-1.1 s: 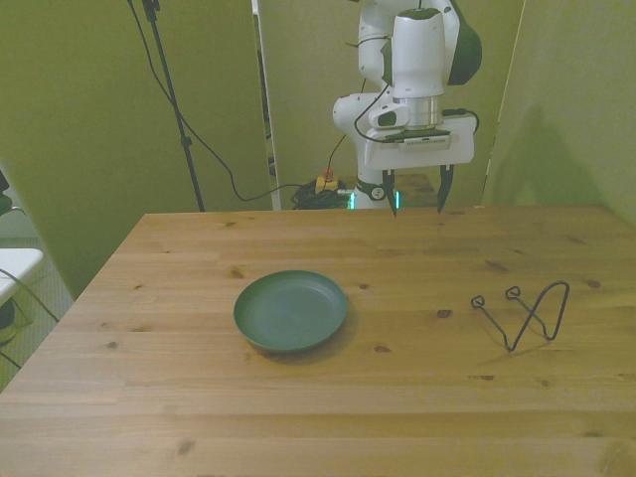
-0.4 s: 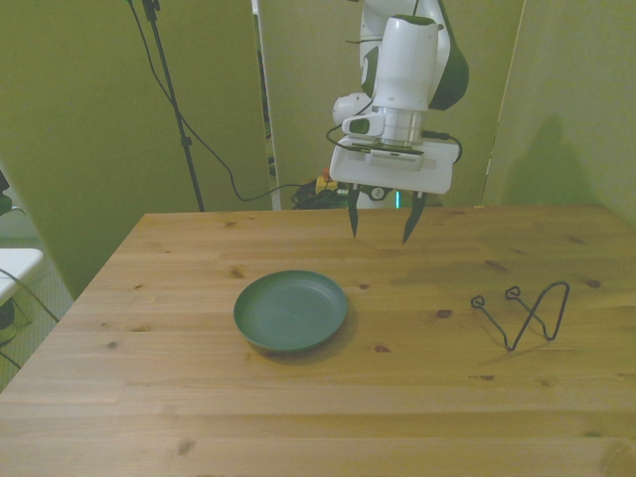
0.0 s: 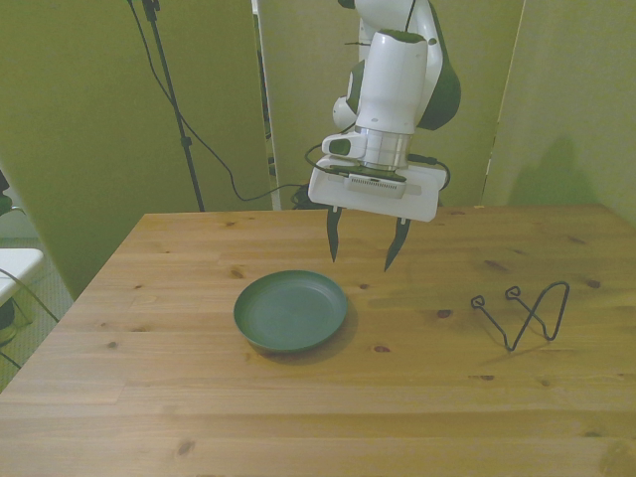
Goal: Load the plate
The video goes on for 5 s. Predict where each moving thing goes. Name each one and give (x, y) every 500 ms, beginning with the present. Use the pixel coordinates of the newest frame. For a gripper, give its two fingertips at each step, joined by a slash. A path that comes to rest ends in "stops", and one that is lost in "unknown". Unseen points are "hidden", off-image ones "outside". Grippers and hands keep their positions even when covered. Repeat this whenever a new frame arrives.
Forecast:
green plate: (290, 311) (290, 311) (290, 311) (290, 311) (292, 308) (292, 297) (310, 287) (334, 274) (357, 229) (417, 226) (462, 231)
robot gripper: (334, 262)/(385, 271) (304, 281)/(352, 293) (310, 289)/(357, 300) (320, 295)/(354, 304) (331, 299)/(349, 302) (338, 299)/(346, 300) (355, 283)/(360, 284) (377, 257)/(381, 259) (400, 204)/(405, 207) (462, 193)/(466, 195) (507, 196)/(512, 198)

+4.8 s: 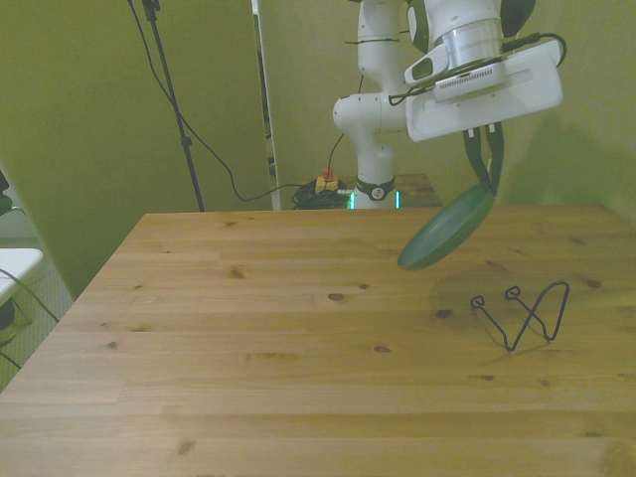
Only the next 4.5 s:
green plate: (446, 228) (478, 234) (500, 241) (515, 238) (529, 248) (537, 258) (533, 268) (525, 273) (522, 282) (523, 282)
robot gripper: (491, 193)/(495, 195) (523, 199)/(529, 202) (542, 199)/(548, 203) (552, 190)/(560, 194) (568, 199)/(577, 202) (577, 210)/(585, 214) (573, 222)/(581, 225) (563, 229)/(571, 232) (555, 238)/(565, 234) (546, 243)/(576, 226)

